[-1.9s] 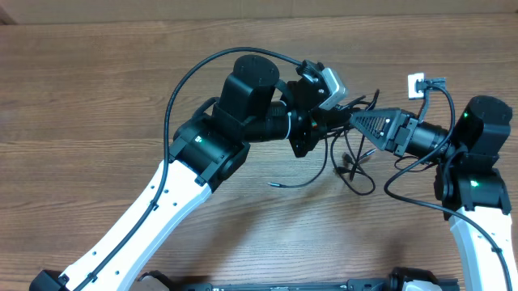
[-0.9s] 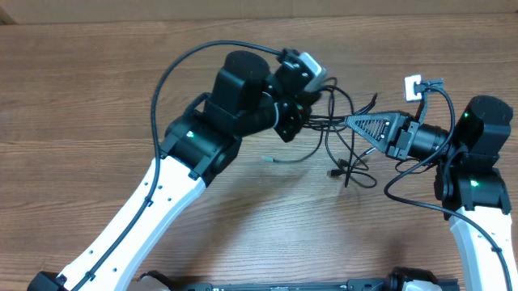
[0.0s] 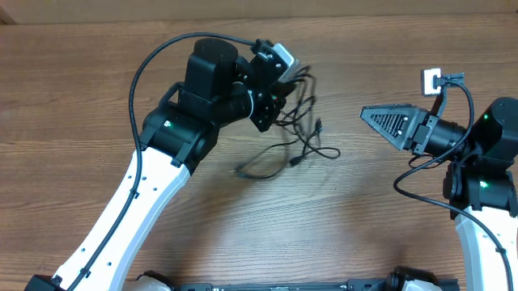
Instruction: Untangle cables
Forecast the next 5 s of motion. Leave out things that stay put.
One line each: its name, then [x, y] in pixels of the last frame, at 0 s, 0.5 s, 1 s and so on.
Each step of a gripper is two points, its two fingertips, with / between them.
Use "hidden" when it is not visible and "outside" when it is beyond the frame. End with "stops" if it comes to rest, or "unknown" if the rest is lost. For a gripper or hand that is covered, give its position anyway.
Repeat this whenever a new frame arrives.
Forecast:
black cable with silver plug: [291, 129] [330, 121] [342, 131] [337, 127] [300, 151] [303, 152] [318, 145] [327, 140] [340, 137] [312, 118] [261, 104]
black cable with black plugs: [287, 136] [324, 130] [334, 143] [333, 131] [296, 148] [298, 154] [310, 154] [322, 153] [336, 148] [308, 128] [261, 104]
black cable with long metal plug: [308, 123] [345, 117] [361, 126] [350, 129] [312, 158] [315, 152] [330, 135] [342, 125] [356, 123] [324, 109] [289, 92]
robot's left gripper: [297, 85]/[297, 85] [338, 91]/[338, 91] [359, 103]/[359, 103] [311, 90]/[312, 90] [259, 119]/[260, 119] [284, 91]/[285, 91] [330, 95]/[330, 95] [347, 100]/[347, 100] [370, 106]/[370, 106] [247, 59]/[247, 59] [200, 56]/[200, 56]
robot's right gripper: [362, 113]/[363, 110] [358, 110]/[359, 109] [361, 109]/[361, 109] [363, 97]/[363, 97] [374, 82]/[374, 82] [361, 96]/[360, 103] [329, 105]/[334, 111] [329, 110]/[339, 123] [343, 124]/[360, 139] [349, 115]/[373, 134] [346, 112]/[373, 131]

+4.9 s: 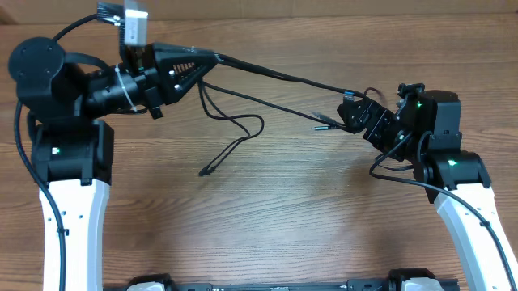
black cable with silver plug: [263, 105] [251, 101] [302, 166] [312, 179] [312, 179] [312, 179] [313, 178] [313, 177] [308, 171] [308, 154] [302, 98]
black cable with black plugs: [263, 105] [251, 101] [290, 164] [298, 176] [298, 176] [298, 176] [298, 176] [297, 175] [293, 169] [293, 167] [294, 172]
black cable with long metal plug: [291, 93] [279, 89] [340, 148] [352, 160] [352, 160] [356, 159] [360, 158] [361, 158] [355, 162] [354, 161] [350, 156]
robot's left gripper: [206, 56]/[206, 56] [177, 50]/[177, 50] [86, 16]/[86, 16] [126, 39]/[126, 39] [187, 100]/[199, 101] [187, 111]/[208, 112] [179, 111]/[216, 112] stops
robot's right gripper: [345, 112]/[372, 131] [348, 113]/[376, 132] [385, 135]/[414, 162] [367, 134]/[397, 156] [332, 157]/[365, 166] [342, 174]/[369, 180] [343, 188]/[360, 192] [351, 189]/[351, 189] [359, 162]/[359, 162] [344, 135]/[344, 135] [313, 74]/[313, 74]

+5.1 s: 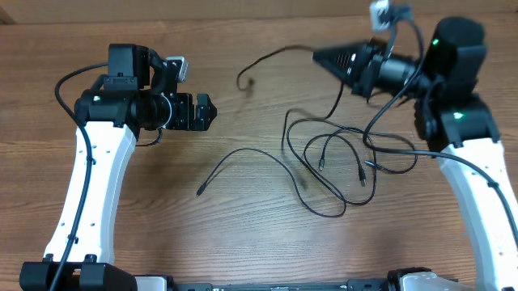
black cable with silver plug: [301, 87] [368, 44] [503, 125] [497, 196] [502, 214] [503, 218] [503, 218] [503, 218] [504, 218] [504, 218] [493, 218]
robot's right gripper: [317, 52]/[317, 52] outside outside outside outside outside outside outside outside outside outside

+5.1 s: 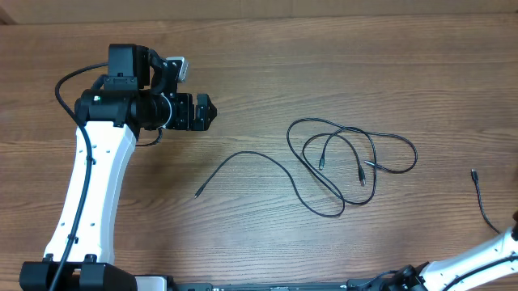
black cable with silver plug: [490, 218] [490, 218] [490, 218] [490, 219] [486, 204] [482, 127] [478, 84] [496, 145] [498, 155] [496, 151] [494, 148]
robot's right gripper: outside outside outside outside outside [512, 109]/[512, 109] outside outside outside [422, 95]/[453, 106] [331, 151]/[359, 149]

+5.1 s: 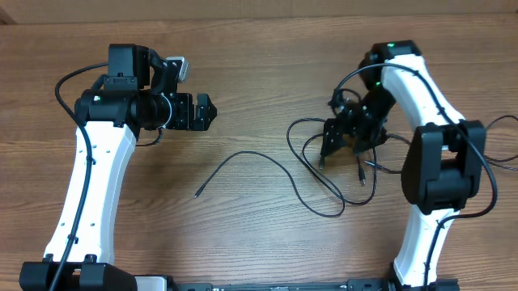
black cable with black plugs: [295, 175] [294, 175] [290, 168] [306, 83] [380, 41] [438, 44] [467, 43] [491, 46] [495, 65] [491, 69] [487, 73]
robot's right gripper: [325, 157]/[354, 154] [309, 184]/[328, 179] [313, 180]/[313, 180] outside outside outside outside outside outside [473, 20]/[502, 44] [406, 58]/[436, 81]

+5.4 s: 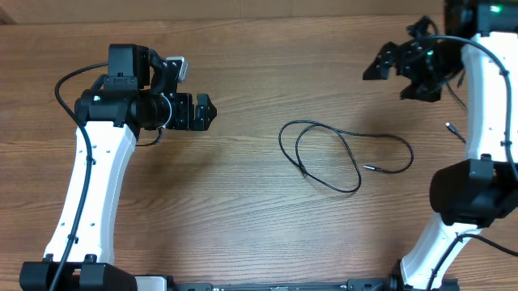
black cable with long metal plug: [341, 153] [341, 153] [341, 153] [341, 153] [342, 162] [363, 159] [396, 152] [430, 145] [457, 181] [470, 194] [478, 202]
robot's right gripper: [366, 79]/[401, 95] [333, 147]/[373, 151] [310, 176]/[346, 169] [312, 197]/[336, 192] [320, 196]/[320, 196] [307, 143]/[307, 143] [354, 84]/[354, 84] [497, 93]/[497, 93] outside outside outside

